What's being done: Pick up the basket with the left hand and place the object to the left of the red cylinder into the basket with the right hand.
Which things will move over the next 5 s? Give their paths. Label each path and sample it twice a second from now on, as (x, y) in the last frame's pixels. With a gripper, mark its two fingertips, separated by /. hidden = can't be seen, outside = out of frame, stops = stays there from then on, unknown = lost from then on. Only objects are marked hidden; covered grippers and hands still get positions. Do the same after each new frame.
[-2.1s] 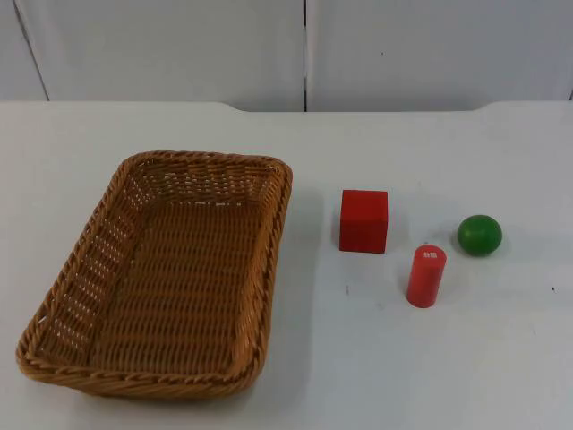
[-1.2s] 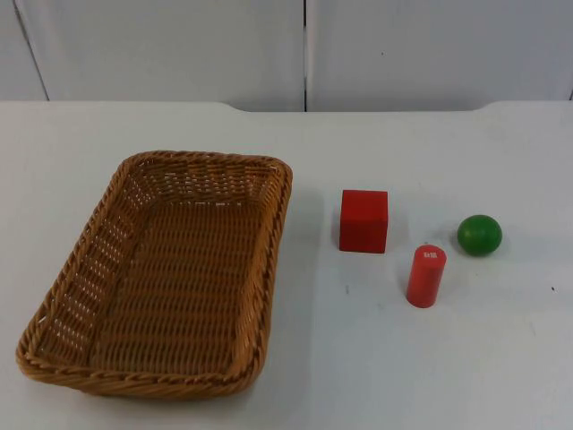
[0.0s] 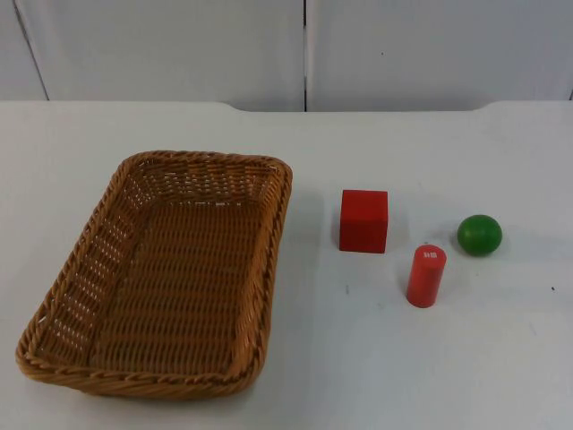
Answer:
brown wicker basket: (163, 273) (163, 273) (163, 273) (163, 273) (163, 273) (163, 273) (163, 273) (163, 273) (163, 273) (162, 282) (165, 254)
robot's left gripper: outside outside outside outside/(24, 208) outside/(73, 208) (34, 248)/(112, 241) (53, 267)/(126, 261) (72, 269)/(143, 268) (83, 275)/(132, 274) (112, 283)/(121, 282) (113, 251)/(122, 249)

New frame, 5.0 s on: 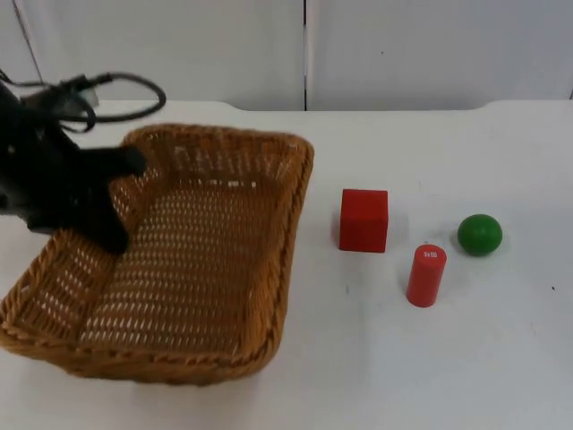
brown wicker basket: (165, 254) (143, 221) (130, 247) (127, 249) (125, 246) (124, 245) (125, 245) (127, 241) stops
robot's left gripper: (113, 251)/(122, 249) (84, 220)/(95, 217) (61, 250)/(72, 247) (63, 244)/(74, 241) (63, 239)/(74, 236) (63, 239)/(74, 236) (63, 239)/(74, 236) (65, 237)/(76, 234) stops
robot's right gripper: outside outside outside outside outside outside (495, 93)/(548, 54) (416, 156)/(443, 113) (389, 211)/(404, 164) (344, 237)/(355, 189) (345, 245)/(354, 205)

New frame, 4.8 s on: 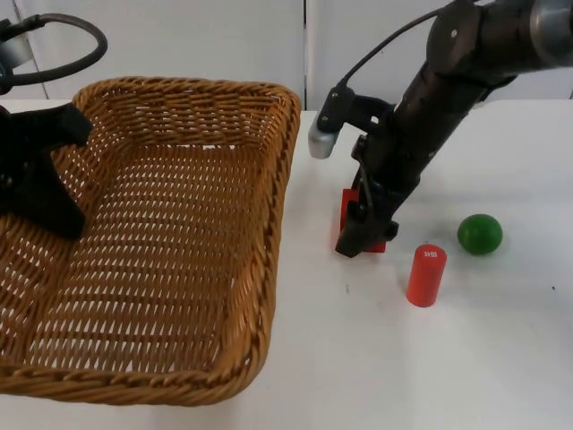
red cube: (364, 221) (365, 218) (372, 159) (391, 104) (410, 49) (381, 17) (278, 23) (204, 65) (189, 124) (189, 156) (192, 168)
robot's right gripper: (344, 247)/(354, 202) (351, 241)/(356, 215) (358, 184)/(363, 159) (384, 39)/(393, 12) (404, 21)/outside (386, 38)/(398, 13) (248, 40)/(265, 2) (167, 78)/(193, 46) (161, 149)/(186, 118) (163, 180)/(187, 150) (154, 178)/(193, 131)

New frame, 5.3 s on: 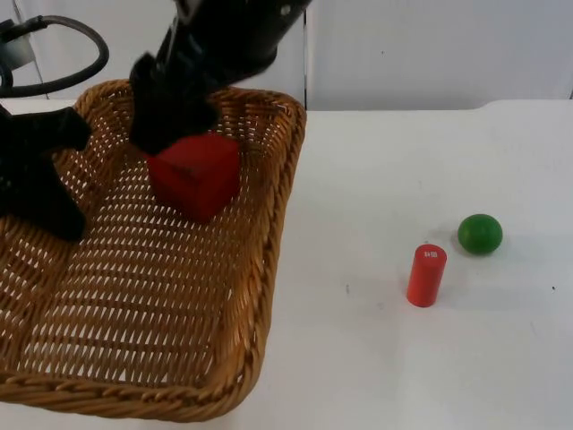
brown wicker basket: (127, 247) (127, 247) (127, 248) (127, 248) (125, 246) (132, 249) (149, 271) (158, 286) stops
red cube: (193, 172) (193, 172) (193, 173) (193, 173) (192, 172) (194, 183) (203, 215) (208, 232) stops
robot's left gripper: (68, 236)/(79, 233) (68, 236)/(79, 233) (68, 236)/(79, 233) (68, 236)/(79, 233) (67, 233)/(78, 230) (72, 246)/(82, 244) (98, 263)/(108, 261) (107, 289)/(116, 287) (110, 287)/(119, 285) (111, 287)/(119, 285) (82, 284)/(146, 266)
robot's right gripper: (147, 121)/(189, 74) (205, 23)/outside outside outside outside outside outside outside stops

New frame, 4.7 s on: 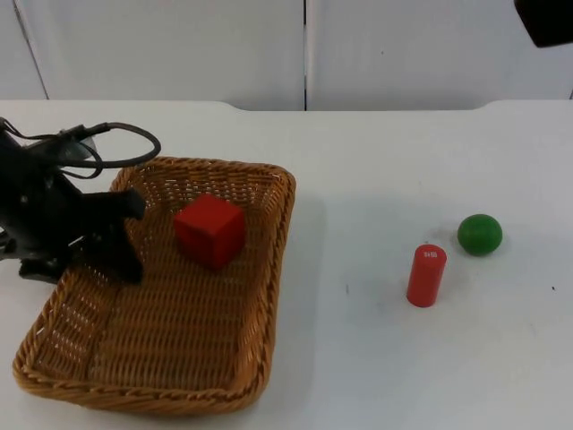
robot's left gripper: (100, 295)/(134, 284) (58, 238)/(126, 223) outside/(68, 152) outside/(29, 167) outside outside outside outside outside outside outside

